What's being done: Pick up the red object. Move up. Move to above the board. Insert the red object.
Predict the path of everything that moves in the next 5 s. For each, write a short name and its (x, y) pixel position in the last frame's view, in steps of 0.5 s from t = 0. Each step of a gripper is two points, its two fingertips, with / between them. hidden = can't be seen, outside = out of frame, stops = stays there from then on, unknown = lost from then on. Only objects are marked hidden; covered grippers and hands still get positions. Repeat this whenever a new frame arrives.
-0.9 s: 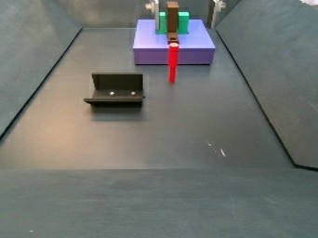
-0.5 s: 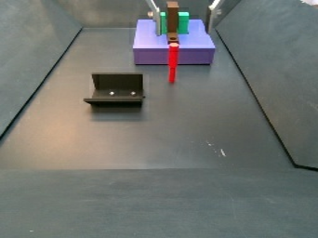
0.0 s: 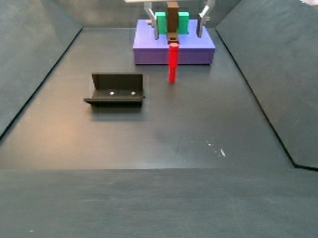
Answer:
red peg: (173, 62) (173, 62) (173, 62) (173, 62) (173, 62) (174, 62) (175, 62) (176, 61) (175, 61) (176, 46) (181, 4)
gripper: (156, 37)/(196, 35) (156, 40)/(192, 39) (156, 49)/(190, 48) (157, 55)/(191, 54) (158, 56)/(191, 55) (158, 59)/(191, 58) (166, 57)/(181, 56) (167, 58)/(182, 57) (167, 58)/(182, 58) (168, 41)/(184, 41) outside

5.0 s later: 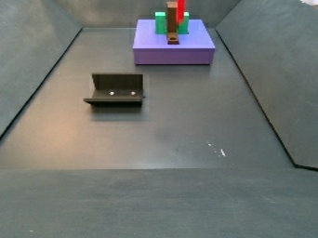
red peg: (181, 4) hidden hidden hidden (172, 1) (173, 4) (173, 9) (174, 15) (174, 18) (173, 19) (174, 22)
gripper: outside outside outside outside outside outside (163, 4)/(176, 5) (167, 8)/(180, 9) (167, 14)/(180, 14) (166, 15)/(179, 15) (167, 18)/(180, 19)

